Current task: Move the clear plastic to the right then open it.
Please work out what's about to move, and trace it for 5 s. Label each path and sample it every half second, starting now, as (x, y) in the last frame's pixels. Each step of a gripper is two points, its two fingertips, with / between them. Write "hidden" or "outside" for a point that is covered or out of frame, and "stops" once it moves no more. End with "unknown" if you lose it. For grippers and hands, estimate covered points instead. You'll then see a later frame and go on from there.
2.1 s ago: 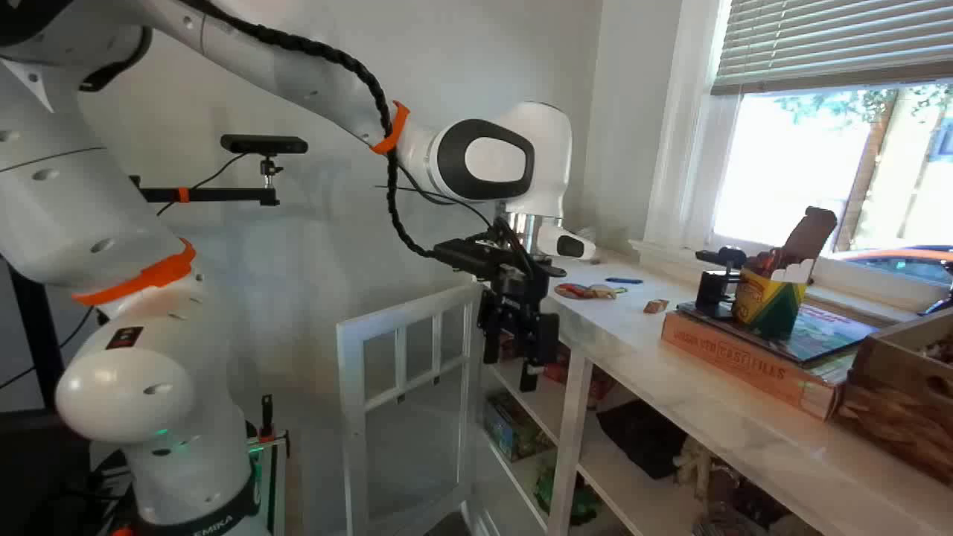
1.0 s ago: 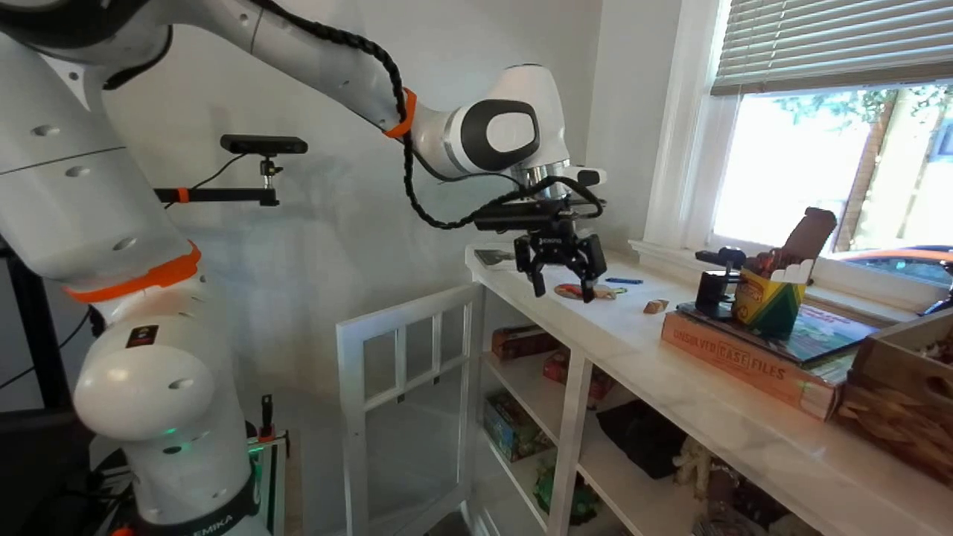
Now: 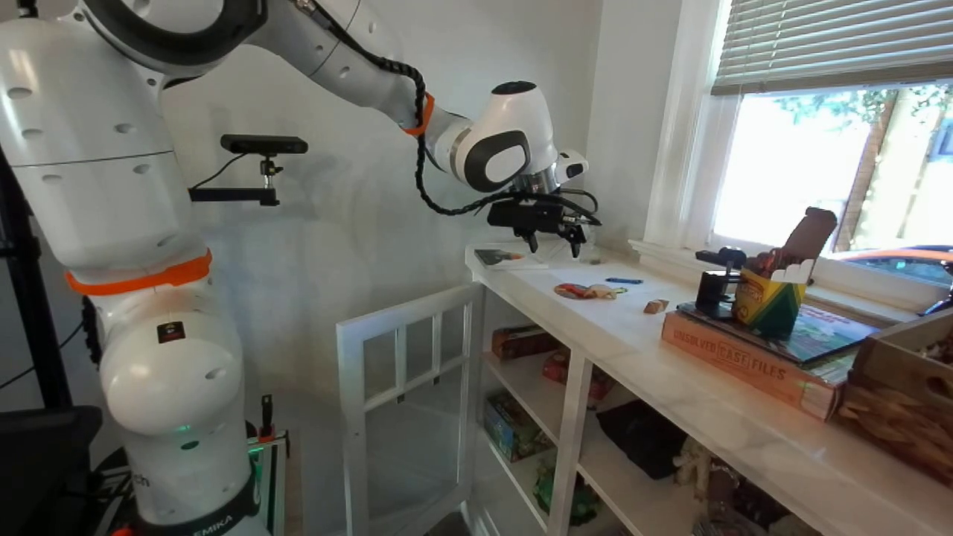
gripper: (576, 255)/(537, 252) (576, 256)/(537, 252) (591, 264)/(555, 256) (597, 262)/(564, 252) (595, 257)/(564, 247) (585, 252)/(556, 241) (575, 254)/(547, 242) stops

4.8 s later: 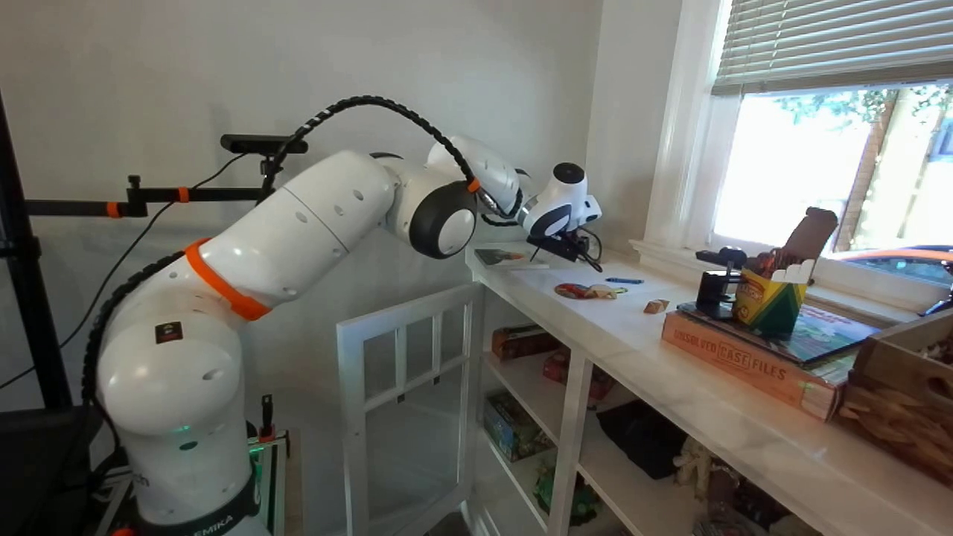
gripper: (575, 257)/(548, 246) (575, 256)/(549, 246) (573, 256)/(556, 249) (567, 248)/(566, 248) (567, 244)/(567, 244) (572, 245)/(572, 245) (571, 247)/(571, 246) (572, 251)/(571, 251) (574, 250)/(574, 250) (574, 254)/(574, 253) (568, 258)/(568, 258)

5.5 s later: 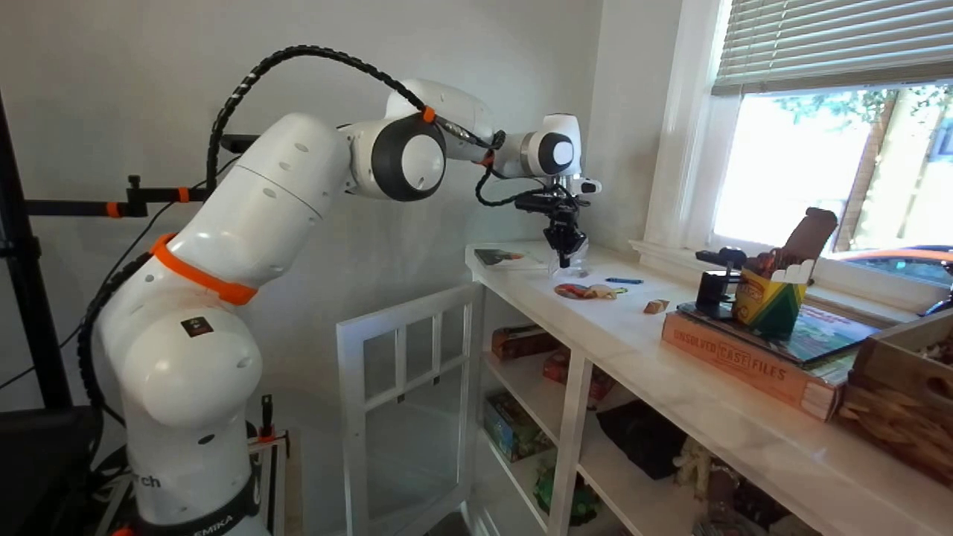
gripper: (567, 267)/(567, 267) (570, 271)/(570, 271) (579, 275)/(579, 275) (584, 273)/(584, 273) (584, 270)/(584, 270) (589, 271)/(584, 271) (599, 262)/(581, 260) (602, 252)/(579, 250) (598, 240)/(573, 239) (581, 235)/(556, 231) (570, 241)/(559, 239)

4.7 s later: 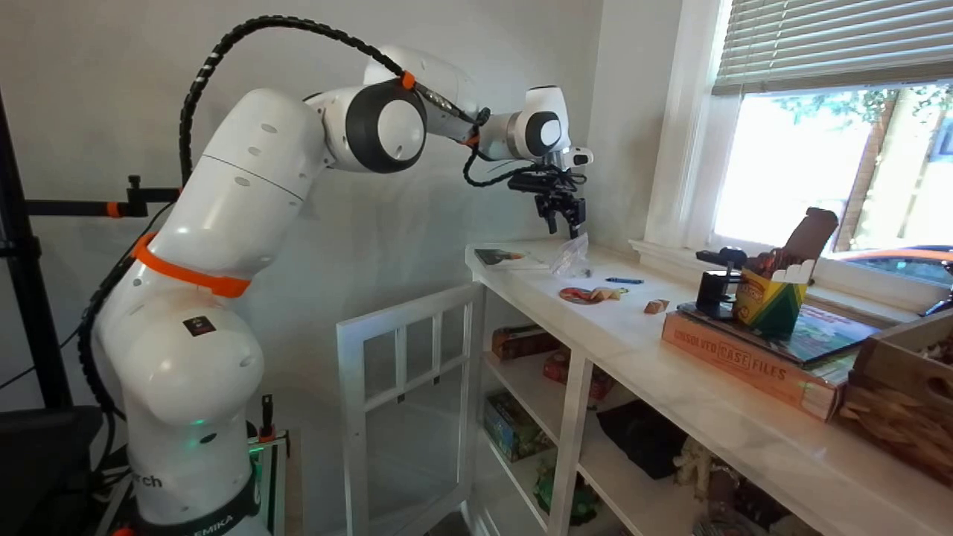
gripper: (576, 237)/(556, 233) (568, 242)/(562, 241) (569, 245)/(568, 245) (570, 249)/(570, 249) (567, 250)/(567, 250) (575, 252)/(560, 248) (582, 250)/(554, 243) (582, 250)/(555, 244) (576, 252)/(563, 249) stops

